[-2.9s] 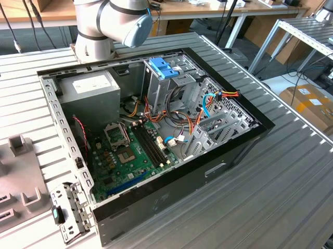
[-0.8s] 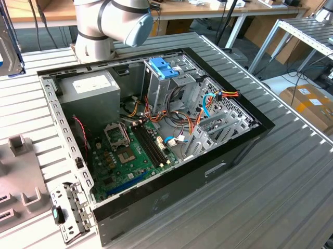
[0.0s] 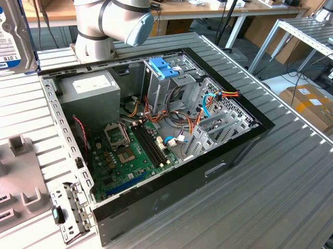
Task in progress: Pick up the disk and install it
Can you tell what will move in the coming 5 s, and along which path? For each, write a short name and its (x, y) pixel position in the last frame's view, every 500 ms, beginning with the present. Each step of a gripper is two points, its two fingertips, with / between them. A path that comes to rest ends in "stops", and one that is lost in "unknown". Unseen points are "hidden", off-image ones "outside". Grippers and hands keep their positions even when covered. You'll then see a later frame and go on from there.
hard disk in blue caddy: (5, 36) (14, 35) (23, 34) (31, 34) (34, 33) (39, 33) (47, 32) (54, 32) (62, 31) (71, 31) (82, 30)
gripper: outside outside (8, 1)/(12, 9) (20, 1)/(24, 8) (21, 1)/(25, 8) (27, 0)/(31, 8) (35, 0)/(40, 7) outside/(53, 7) outside/(65, 6) outside/(76, 5) outside/(87, 5)

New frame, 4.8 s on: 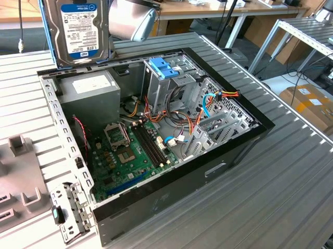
hard disk in blue caddy: (77, 30) (90, 29) (105, 28) (121, 26) (127, 26) (130, 26) (134, 25) stops
gripper: outside/(82, 5) outside/(95, 4) outside/(109, 3) outside/(129, 2) outside/(134, 2) outside/(136, 2) outside/(141, 2) stops

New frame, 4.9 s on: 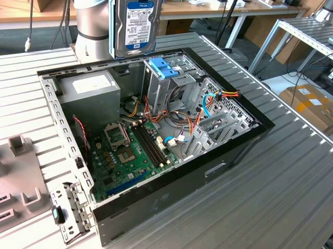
hard disk in blue caddy: (136, 25) (140, 25) (143, 25) (146, 25) (148, 24) (150, 24) (151, 24) (152, 24) (154, 24) (155, 24) (157, 23)
gripper: outside/(143, 1) outside/(147, 1) outside/(152, 1) outside/(154, 1) outside/(156, 1) outside/(157, 1) outside/(159, 1) outside/(160, 1) outside/(161, 1) outside/(163, 1) outside/(165, 0)

